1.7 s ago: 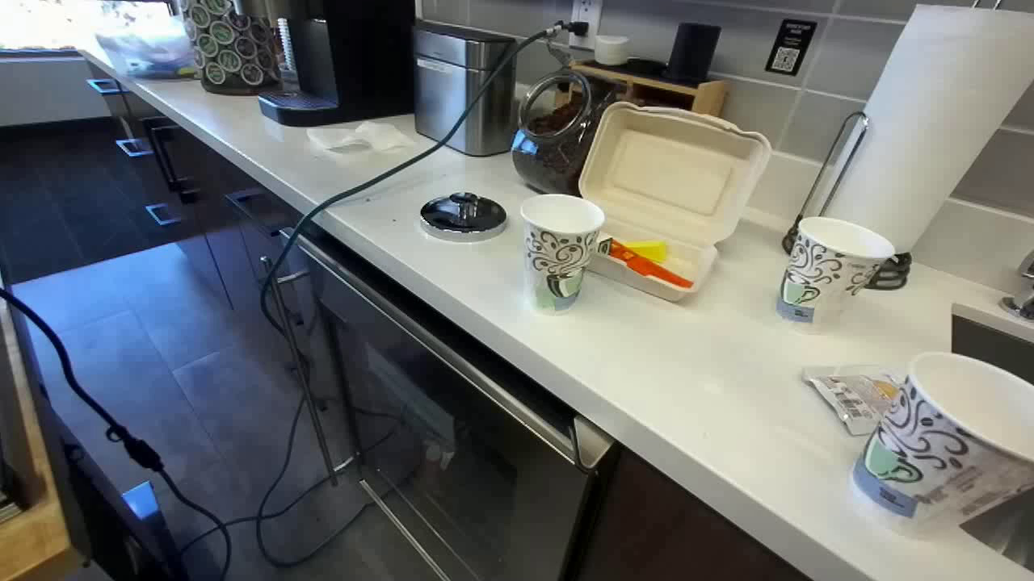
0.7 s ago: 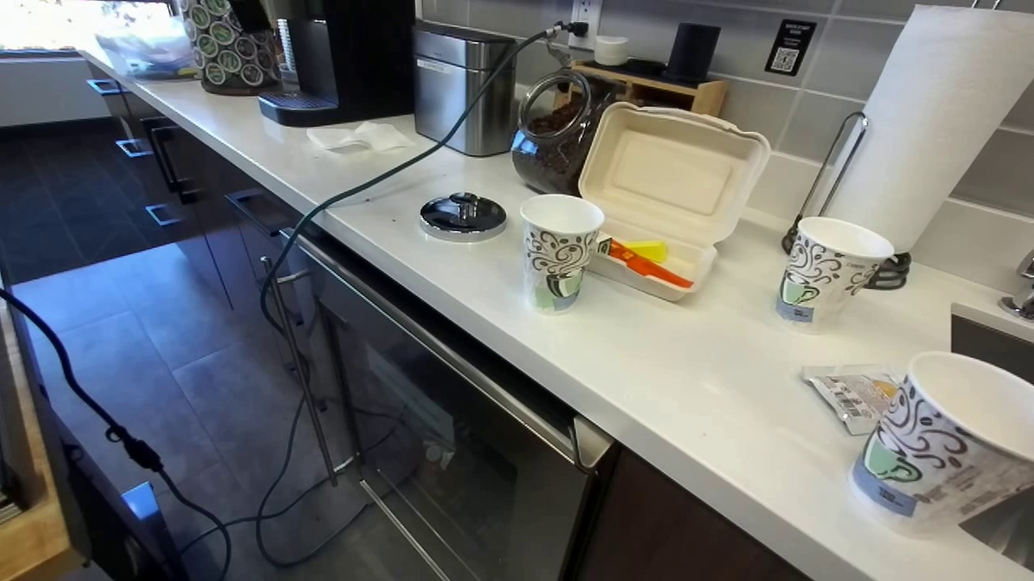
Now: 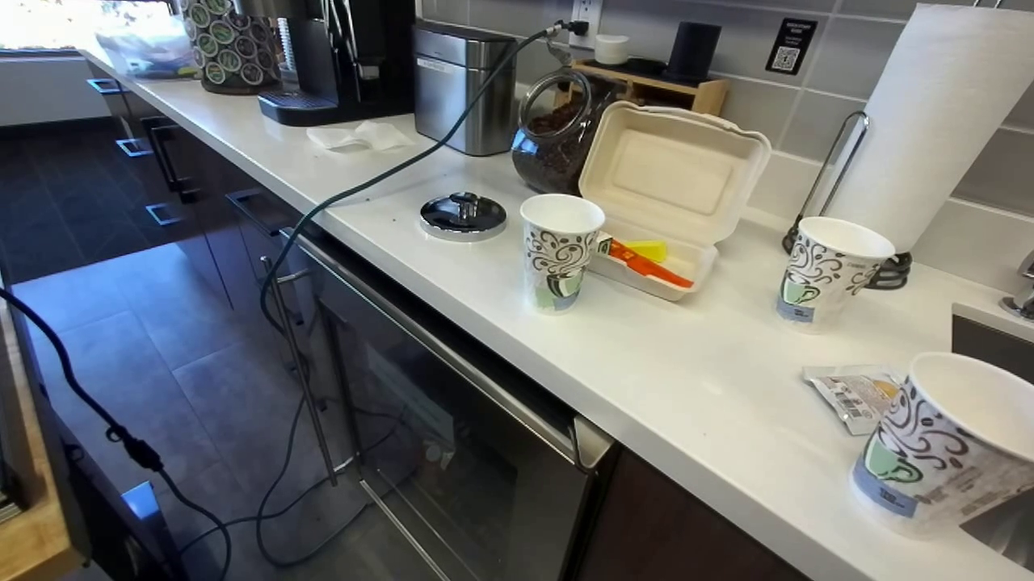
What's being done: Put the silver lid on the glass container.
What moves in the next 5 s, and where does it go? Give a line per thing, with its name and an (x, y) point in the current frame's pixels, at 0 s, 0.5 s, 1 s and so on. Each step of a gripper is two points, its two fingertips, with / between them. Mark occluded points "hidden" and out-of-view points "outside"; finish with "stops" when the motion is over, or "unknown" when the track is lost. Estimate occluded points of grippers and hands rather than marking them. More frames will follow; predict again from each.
silver lid: (462, 216) (462, 216) (462, 216) (462, 216) (462, 216) (462, 217) (463, 216) (461, 186) (459, 157) (495, 108) (513, 86)
gripper: (371, 103)/(352, 88) (420, 123)/(396, 102) (457, 177)/(429, 152) (472, 180)/(444, 157) (481, 194)/(452, 172) (483, 212)/(458, 191) (477, 215)/(464, 203) (480, 201)/(465, 190) (473, 148)/(457, 140) (509, 95)/(491, 93) (511, 40)/(492, 38)

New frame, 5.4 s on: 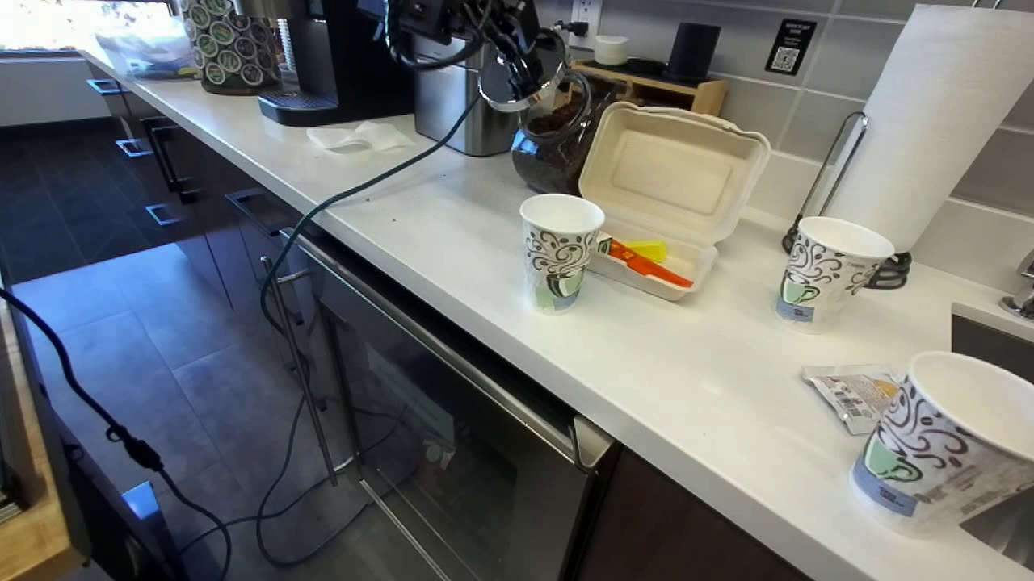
silver lid: (523, 73) (528, 109) (540, 94) (543, 95) (546, 97) (549, 101) stops
gripper: (531, 60)/(509, 53) (532, 103)/(510, 94) (548, 84)/(525, 76) (554, 85)/(532, 77) (555, 89)/(533, 81) (560, 96)/(538, 89) (564, 95)/(541, 89) (563, 97)/(541, 90) (563, 108)/(533, 98) (568, 113)/(525, 98) (478, 134)/(432, 116)

